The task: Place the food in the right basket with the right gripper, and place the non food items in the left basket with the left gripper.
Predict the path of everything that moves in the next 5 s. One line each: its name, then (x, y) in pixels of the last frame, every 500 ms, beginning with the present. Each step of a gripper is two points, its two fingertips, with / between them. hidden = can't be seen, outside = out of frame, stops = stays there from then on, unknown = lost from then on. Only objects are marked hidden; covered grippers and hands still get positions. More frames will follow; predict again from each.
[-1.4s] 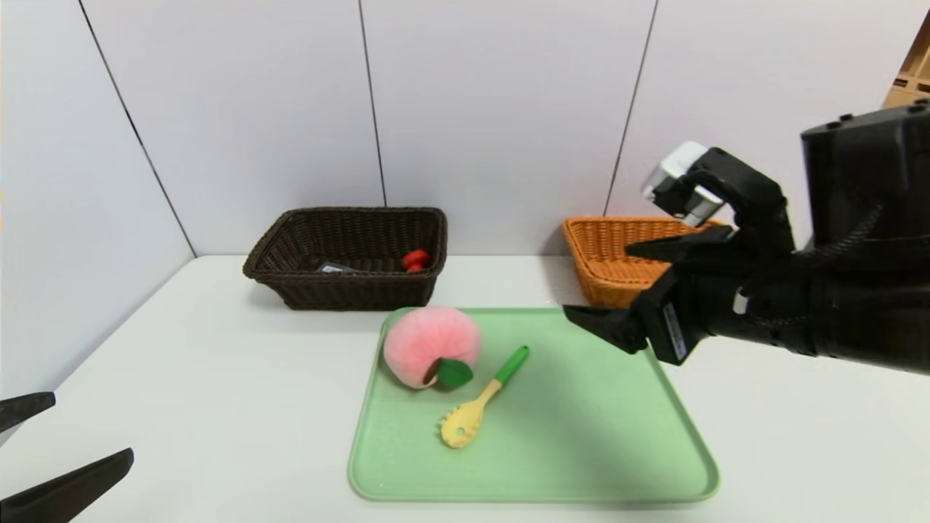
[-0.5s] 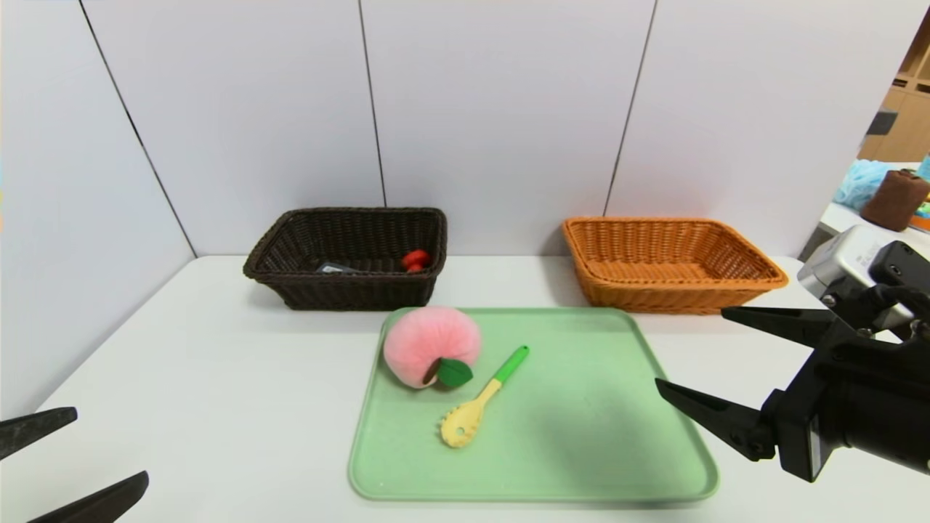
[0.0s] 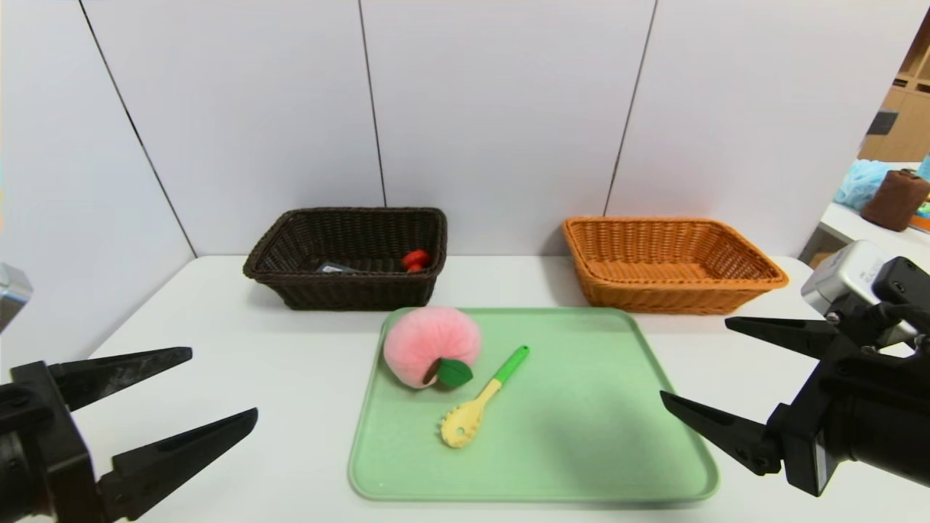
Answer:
pink plush peach: (432, 347) (432, 347) (432, 347) (432, 347) (432, 347) (432, 347) (433, 347) (441, 346) (450, 345) (459, 344) (510, 343)
robot's left gripper: (188, 360)/(249, 415) (289, 333)/(358, 387) (381, 327)/(451, 382) (412, 340)/(477, 394) (396, 327)/(459, 371) (386, 321)/(447, 359) (386, 318)/(445, 351) (391, 327)/(447, 359) (407, 329)/(436, 346) (433, 337)/(451, 349) (483, 336)/(504, 352)
robot's right gripper: (670, 398)/(731, 328) (676, 403)/(737, 332) (676, 404)/(737, 331) (677, 402)/(738, 328) (681, 406)/(741, 329) (681, 409)/(741, 331) (681, 409)/(740, 331) (679, 410)/(738, 332) (673, 417)/(731, 338) stops

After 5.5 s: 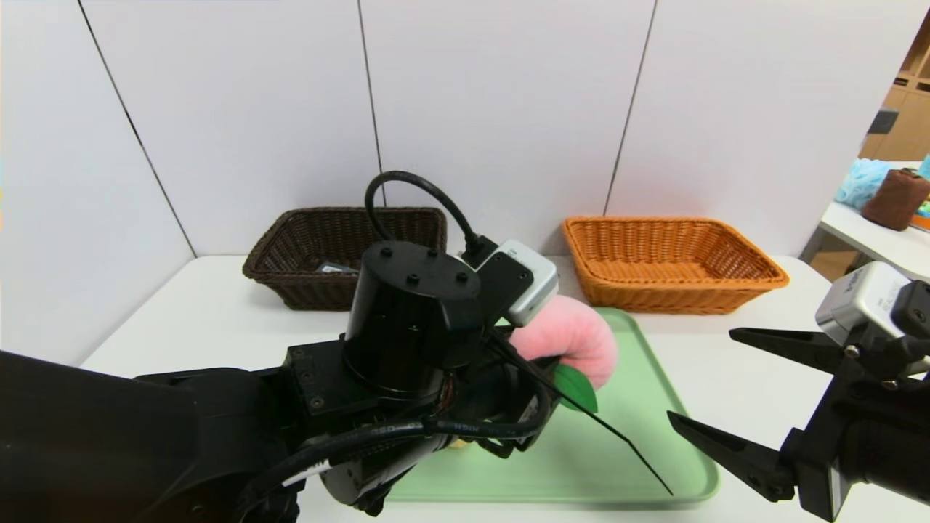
pink plush peach: (559, 350) (588, 361) (594, 377) (598, 394) (569, 416) stops
robot's left gripper: (530, 337)/(553, 356) (563, 344)/(587, 364) (574, 356)/(597, 376) (564, 356)/(609, 396) (556, 351)/(620, 407) (546, 322)/(623, 385) (428, 295)/(505, 352) (305, 314)/(383, 366) (276, 313)/(356, 364) (267, 308)/(348, 356) (269, 308)/(350, 356)
robot's right gripper: (677, 419)/(735, 340) (688, 412)/(748, 337) (697, 408)/(760, 334) (700, 407)/(763, 333) (700, 406)/(762, 332) (699, 404)/(762, 330) (686, 389)/(748, 317) (667, 381)/(728, 311) (660, 349)/(703, 300) (654, 319)/(655, 317) (625, 332)/(639, 313)

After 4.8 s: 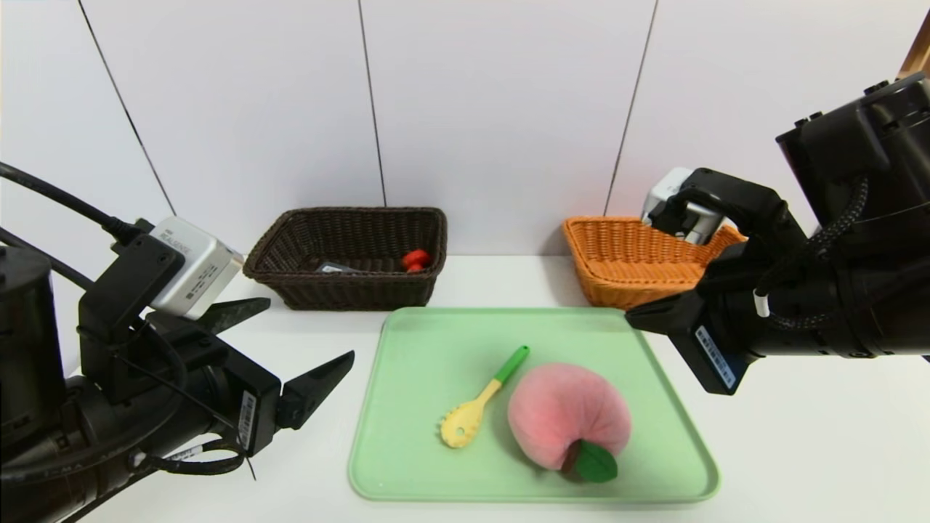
robot's right gripper: (636, 321)/(637, 319) (616, 343)/(646, 301) (616, 357)/(655, 293) (629, 365)/(661, 292) (599, 385)/(621, 312) (635, 416)/(614, 326) (637, 430)/(602, 339) (619, 443)/(588, 357) (603, 458)/(574, 376) (590, 471)/(564, 391) (581, 449)/(569, 411)

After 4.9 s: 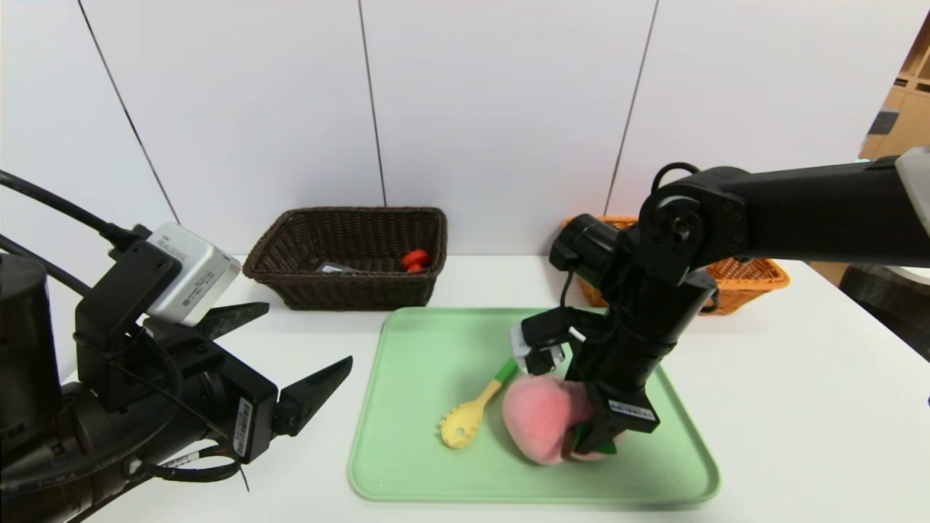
pink plush peach: (561, 418) (579, 391) (598, 363) (617, 315) (634, 231) (650, 171) (674, 162) (681, 185) (679, 202) (676, 217) (673, 232)
robot's right gripper: (583, 453)/(568, 408) (585, 447)/(574, 416) (606, 422)/(594, 389) (635, 346)/(631, 313) (637, 253)/(650, 230) (648, 192)/(668, 175) (674, 174)/(693, 162) (680, 191)/(697, 182) (680, 224)/(696, 215) (675, 235)/(691, 227) (673, 241)/(689, 233)

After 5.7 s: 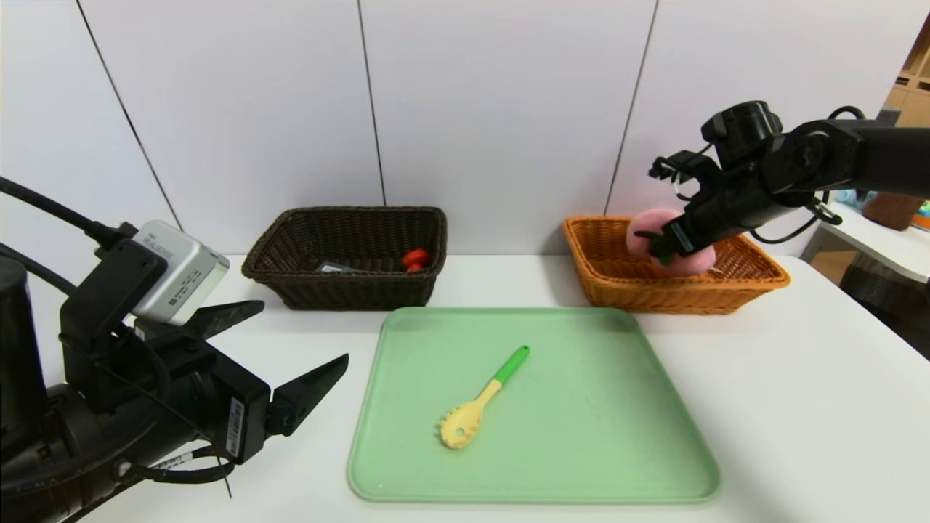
pink plush peach: (670, 241) (663, 261) stops
robot's left gripper: (262, 311)/(343, 359) (262, 311)/(343, 359) (263, 310)/(345, 358) (264, 310)/(345, 359) (261, 311)/(343, 360) (262, 312)/(344, 360) (265, 317)/(345, 366) (266, 318)/(346, 366) (266, 329)/(345, 379) (308, 320)/(387, 379) (447, 315)/(539, 382)
robot's right gripper: (658, 252)/(696, 231) (656, 253)/(701, 228) (678, 217)/(733, 185) (729, 190)/(803, 155) (791, 264)/(876, 234) (837, 373)/outside (895, 442)/outside (903, 440)/outside (867, 419)/outside (844, 443)/(919, 405) (848, 464)/(922, 421)

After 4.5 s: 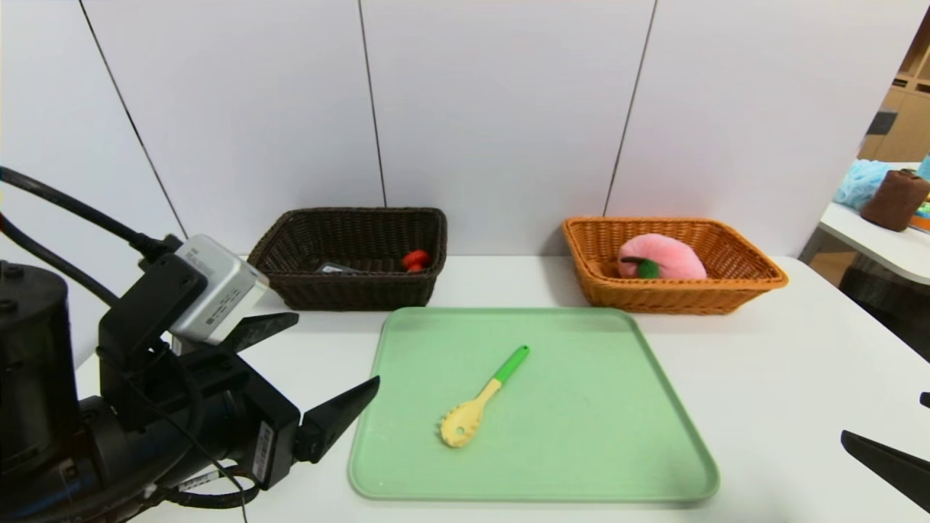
yellow pasta spoon with green handle: (481, 401) (481, 401) hidden hidden (481, 401) (481, 401) (481, 400) (481, 396) (482, 390) (484, 377) (475, 283)
robot's left gripper: (301, 322)/(379, 381) (439, 314)/(530, 381) (513, 356)/(601, 412) (493, 364)/(568, 403) (474, 358)/(545, 391) (461, 376)/(528, 409) (454, 376)/(519, 407) (467, 383)/(501, 399) (482, 389)/(484, 389) (493, 367)/(495, 368) (486, 270)/(488, 271)
robot's right gripper: (844, 442)/(919, 404) (848, 461)/(923, 419) (847, 470)/(921, 424) (844, 467)/(916, 418) (839, 471)/(909, 418) (840, 465)/(909, 411) stops

